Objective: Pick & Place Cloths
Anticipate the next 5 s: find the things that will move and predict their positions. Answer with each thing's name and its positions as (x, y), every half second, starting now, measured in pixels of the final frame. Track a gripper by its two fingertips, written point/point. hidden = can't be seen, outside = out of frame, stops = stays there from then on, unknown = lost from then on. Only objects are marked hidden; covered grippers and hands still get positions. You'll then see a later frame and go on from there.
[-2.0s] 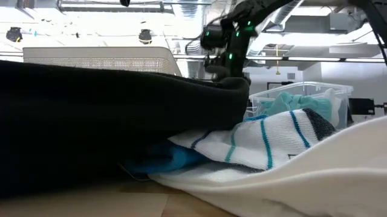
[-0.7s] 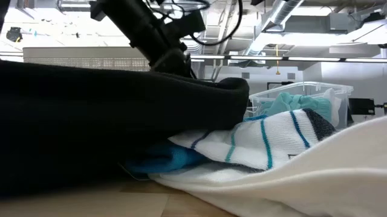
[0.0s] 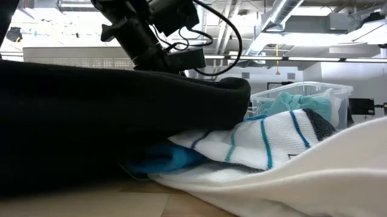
gray and pink sock: hidden hidden hidden (185, 32) (196, 35) (208, 39) (209, 67) hidden hidden hidden hidden
robot's left gripper: (194, 117)/(194, 124) (198, 95)/(198, 95) outside outside outside outside outside outside stops
robot's right gripper: outside outside outside outside/(186, 5) outside/(173, 1) (204, 15)/(204, 15) (208, 77)/(208, 77) (205, 105)/(206, 105) (207, 75)/(213, 83) (199, 64)/(201, 65) (189, 102)/(189, 102)

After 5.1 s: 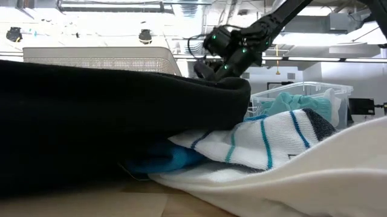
cream sock: hidden hidden hidden hidden hidden hidden (266, 57) (247, 60) hidden hidden hidden
robot's right gripper: (191, 108)/(192, 109) (204, 95)/(204, 96) (255, 48)/(255, 48) outside outside outside (333, 82)/(334, 82) (239, 31)/(239, 31) (222, 82)/(222, 82) (224, 119)/(226, 119) (237, 78)/(246, 81)

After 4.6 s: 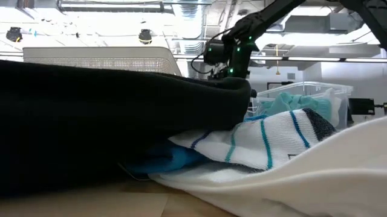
blue-gray sock: hidden hidden hidden hidden hidden (340, 98) (339, 124) (330, 121) (315, 117) (275, 105) (235, 92)
gray and purple sock: hidden hidden hidden hidden hidden (369, 116) hidden hidden hidden hidden (336, 129)
robot's right gripper: (224, 116)/(228, 116) (256, 60)/(265, 66) outside/(386, 44) outside outside (352, 101)/(352, 101) (323, 114)/(311, 112) (315, 128)/(289, 123) (291, 99)/(291, 99) (249, 17)/(249, 17) (221, 42)/(221, 42)

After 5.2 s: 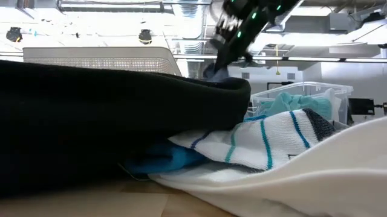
blue-gray sock: (219, 87) (227, 97) (235, 106) (242, 113) stops
gray and purple sock: (336, 129) (336, 129) (336, 129) (328, 122) (292, 89) (256, 55) (235, 35) hidden hidden hidden hidden
robot's right gripper: (215, 69)/(215, 69) (220, 114)/(220, 114) (228, 78)/(234, 80) (289, 53)/(286, 67) (334, 148)/(328, 147) (290, 95)/(290, 95) (219, 57)/(219, 57) (218, 109)/(218, 109) (219, 96)/(220, 97) (188, 73)/(189, 74) (185, 107)/(185, 107)

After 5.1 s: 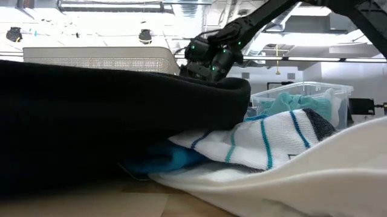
bright blue cloth: (193, 149) (193, 149) (193, 149) (193, 149) (193, 149) (193, 149) (193, 149) (193, 149) (193, 149) (215, 143) (253, 111)
white striped sock: (257, 140) (257, 140) (257, 140) (257, 140) (257, 140) (257, 140) (257, 140) (257, 140) (256, 139) (261, 139) (274, 141)
off-white cloth: (305, 180) (305, 180) (305, 180) (305, 180) (305, 180) (305, 180) (305, 180) (305, 180) (305, 180) (308, 178) (317, 175)
robot's right gripper: (187, 114)/(187, 114) (191, 109)/(191, 109) (214, 95)/(214, 95) (229, 130)/(229, 130) (230, 87)/(230, 87) (236, 129)/(236, 129) (237, 98)/(237, 98) (279, 51)/(277, 57) (299, 106)/(278, 114) (309, 167)/(304, 166) (294, 73)/(293, 74)

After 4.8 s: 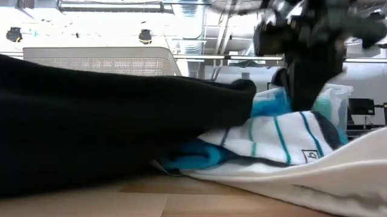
bright blue cloth: (251, 133) (256, 78) (264, 53) (276, 73) (289, 94) (298, 102) stops
white striped sock: (272, 139) (278, 143) (281, 145) (281, 145) (281, 145) (281, 145) (281, 145) (281, 145) (281, 145) (281, 145) (271, 134)
off-white cloth: (316, 177) (319, 172) (322, 169) (322, 169) (322, 169) (322, 169) (322, 169) (322, 169) (320, 169) (319, 169) (302, 140)
robot's right gripper: (296, 122)/(296, 122) (278, 23)/(278, 24) (285, 18)/(285, 19) (308, 47)/(308, 47) (291, 78)/(292, 78) (288, 108)/(290, 108) (278, 87)/(287, 88) (286, 47)/(297, 56) (270, 103)/(290, 114) (274, 147)/(283, 150) (255, 53)/(255, 53)

